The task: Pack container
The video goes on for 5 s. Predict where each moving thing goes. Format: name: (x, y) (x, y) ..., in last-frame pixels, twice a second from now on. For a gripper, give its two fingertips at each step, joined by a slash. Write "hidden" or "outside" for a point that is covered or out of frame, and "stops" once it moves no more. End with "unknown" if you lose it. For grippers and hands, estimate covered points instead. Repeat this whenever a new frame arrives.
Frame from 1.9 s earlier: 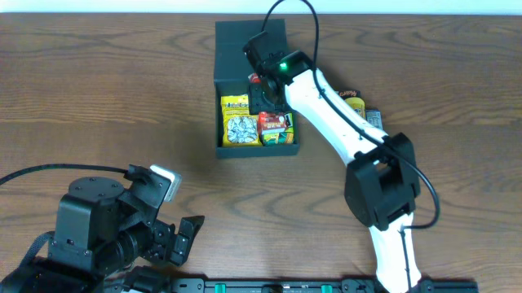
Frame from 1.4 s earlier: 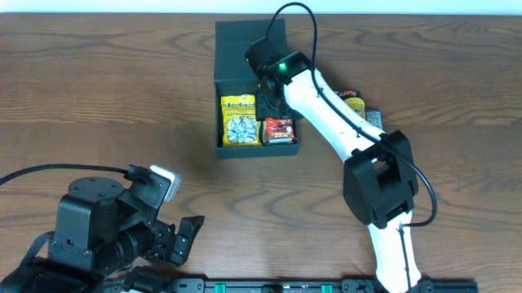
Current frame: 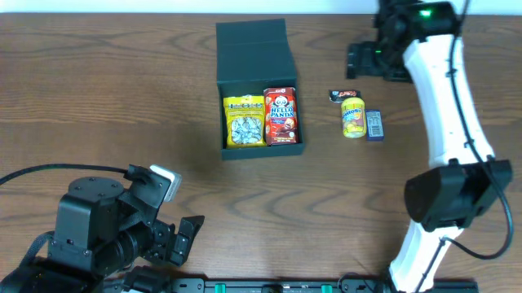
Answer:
yellow Mentos bottle: (353, 117) (353, 117) (353, 117) (353, 117) (352, 117) (349, 117) (349, 111) (330, 61) (258, 52) (248, 79) (241, 100)
right gripper: (349, 75)/(383, 74) (344, 91)/(378, 91) (338, 107)/(372, 109) (336, 117)/(368, 119) (336, 118)/(366, 119) (337, 120)/(361, 120) (337, 114)/(362, 114) (319, 58)/(339, 68) (250, 40)/(265, 65) (246, 67)/(253, 90) (244, 88)/(244, 110)

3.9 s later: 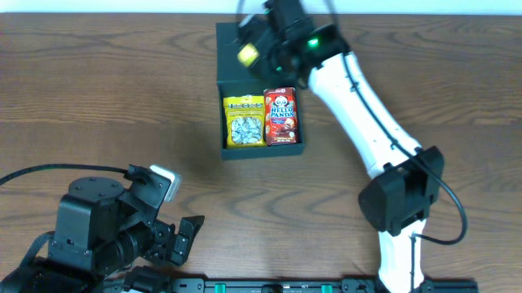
yellow Mentos bottle: (260, 46) (250, 73) (240, 100) stops
right gripper: (250, 35)/(268, 59) (247, 61)/(255, 85) (243, 88)/(243, 111) (245, 86)/(244, 110) (247, 85)/(244, 112) (266, 65)/(263, 89) (314, 73)/(328, 97) (369, 74)/(382, 94) (362, 109)/(386, 114) (360, 123)/(388, 122) (362, 123)/(387, 122)

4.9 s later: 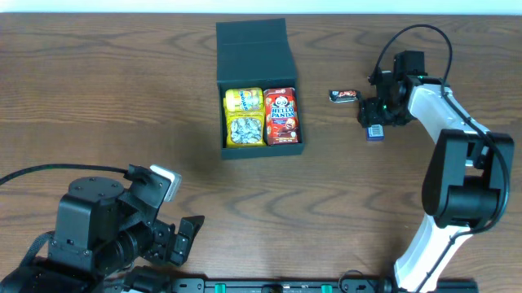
small blue barcoded pack: (374, 125) (375, 125) (375, 125) (363, 105) (319, 85) (257, 92) (251, 110) (250, 115) stops
right gripper: (361, 123)/(387, 122) (363, 123)/(386, 123) (365, 124)/(385, 123) (353, 104)/(373, 103) (312, 81)/(327, 87) (256, 84)/(260, 102) (250, 102)/(251, 118) (250, 106)/(249, 123) (250, 105)/(248, 125) (249, 101)/(247, 120) (281, 62)/(294, 76)

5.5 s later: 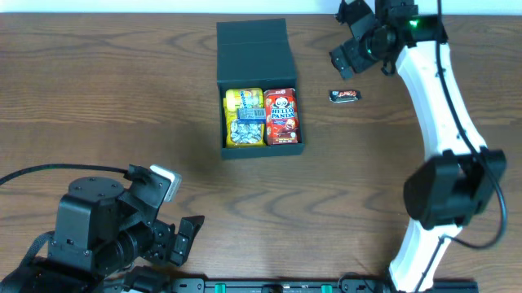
black mini Mars bar: (344, 96) (344, 96) (344, 96) (344, 96) (342, 98) (335, 93) (305, 80) (255, 100) (251, 125) (248, 136) (248, 137)
right gripper: (333, 55)/(347, 77) (331, 78)/(343, 96) (330, 88)/(344, 105) (335, 90)/(345, 106) (341, 90)/(343, 105) (338, 86)/(334, 99) (310, 74)/(305, 87) (259, 93)/(256, 107) (254, 117)/(252, 130) (252, 121)/(249, 137) (260, 106)/(273, 126)

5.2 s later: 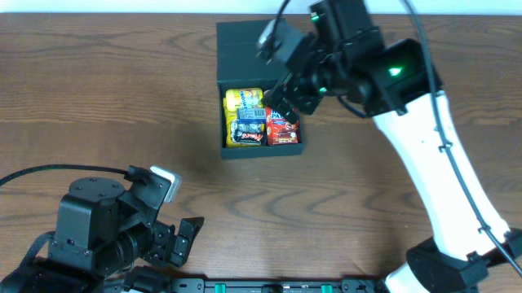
left gripper: (203, 217)/(196, 222) (204, 212)/(197, 217) (205, 208)/(197, 212) (179, 160)/(174, 165) (183, 123)/(179, 128) (188, 86)/(185, 91) (195, 59)/(192, 63) (208, 66)/(206, 70) (217, 65)/(215, 69) (215, 59)/(214, 64) (213, 48)/(212, 53)
right gripper: (265, 99)/(290, 121) (291, 77)/(311, 107) (317, 66)/(328, 99) (319, 42)/(322, 67) (318, 48)/(321, 65) (317, 53)/(319, 63) (313, 58)/(315, 62) (300, 61)/(302, 65) (294, 61)/(296, 66) (293, 54)/(295, 61) (296, 48)/(297, 59)

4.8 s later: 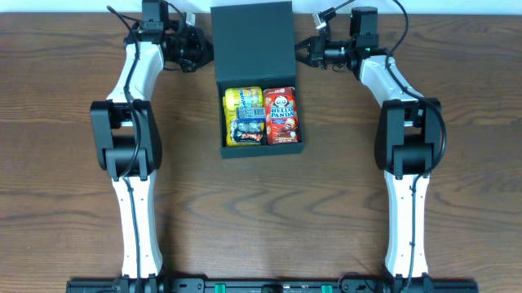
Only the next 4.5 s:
dark box with hinged lid: (257, 81) (257, 77) (259, 98) (260, 118) stops
left gripper: (214, 51)/(213, 56) (211, 43)/(210, 49) (219, 61)/(217, 66) (227, 79)/(223, 82) (225, 82)/(221, 91) (226, 92)/(221, 104) (237, 130)/(232, 138) (233, 157)/(226, 163) (227, 178)/(219, 183) (211, 167)/(204, 173)
right gripper: (294, 49)/(296, 58) (299, 46)/(299, 62) (293, 42)/(294, 53) (287, 39)/(289, 44) (308, 18)/(312, 27) (330, 1)/(335, 11) (354, 0)/(360, 3) (349, 11)/(353, 17) (345, 22)/(347, 30) (344, 24)/(346, 32)

